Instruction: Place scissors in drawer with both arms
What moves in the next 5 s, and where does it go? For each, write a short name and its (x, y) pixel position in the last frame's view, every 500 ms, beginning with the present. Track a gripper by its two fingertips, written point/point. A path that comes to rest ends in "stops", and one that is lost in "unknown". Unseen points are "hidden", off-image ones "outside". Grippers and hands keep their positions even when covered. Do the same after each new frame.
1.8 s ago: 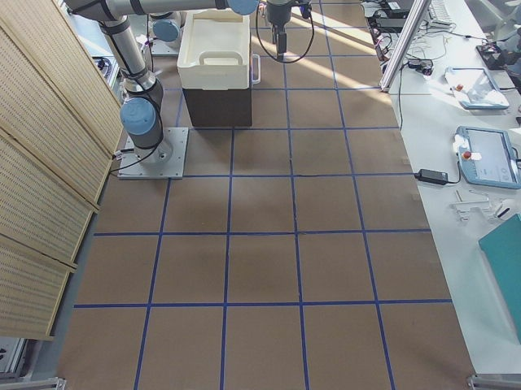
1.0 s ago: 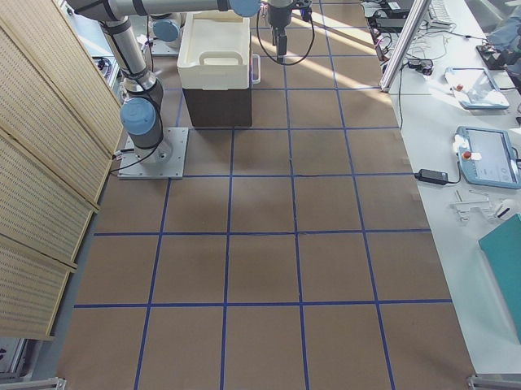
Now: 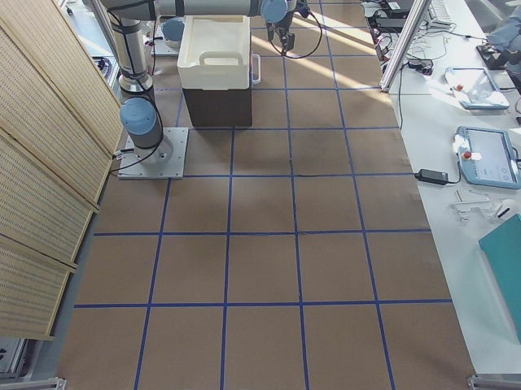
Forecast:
wooden drawer with white handle: (232, 75) (232, 75) (232, 75) (232, 75) (232, 75) (232, 75) (232, 75) (236, 74) (240, 73) (246, 73) (256, 73)
left gripper: (284, 55)/(271, 43) (284, 59)/(267, 50) (284, 63)/(264, 57) (282, 66)/(262, 60) (280, 69)/(261, 63) (277, 72)/(258, 66) (274, 75)/(256, 68) (275, 76)/(260, 71) (276, 77)/(264, 73) (278, 78)/(269, 75) (289, 79)/(280, 76)

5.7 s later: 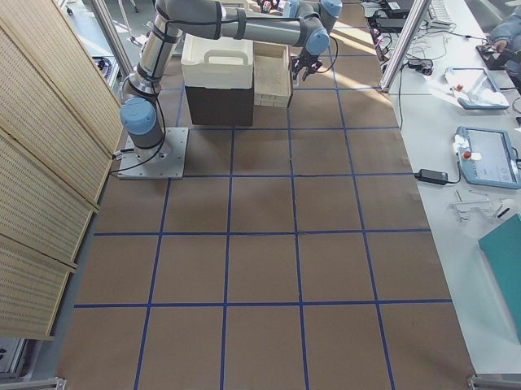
orange-handled scissors: hidden hidden hidden hidden hidden hidden hidden hidden (273, 56) (272, 62) (272, 68)
left gripper: (304, 80)/(294, 78) (309, 77)/(296, 76) (314, 75)/(298, 74) (319, 67)/(299, 64) (313, 55)/(290, 48) (285, 49)/(270, 36) (272, 47)/(263, 34) (269, 48)/(264, 38) (267, 49)/(266, 41) stops
right gripper: outside outside outside outside outside outside outside outside (271, 49)/(278, 48) (272, 41)/(283, 41) (272, 35)/(287, 35)

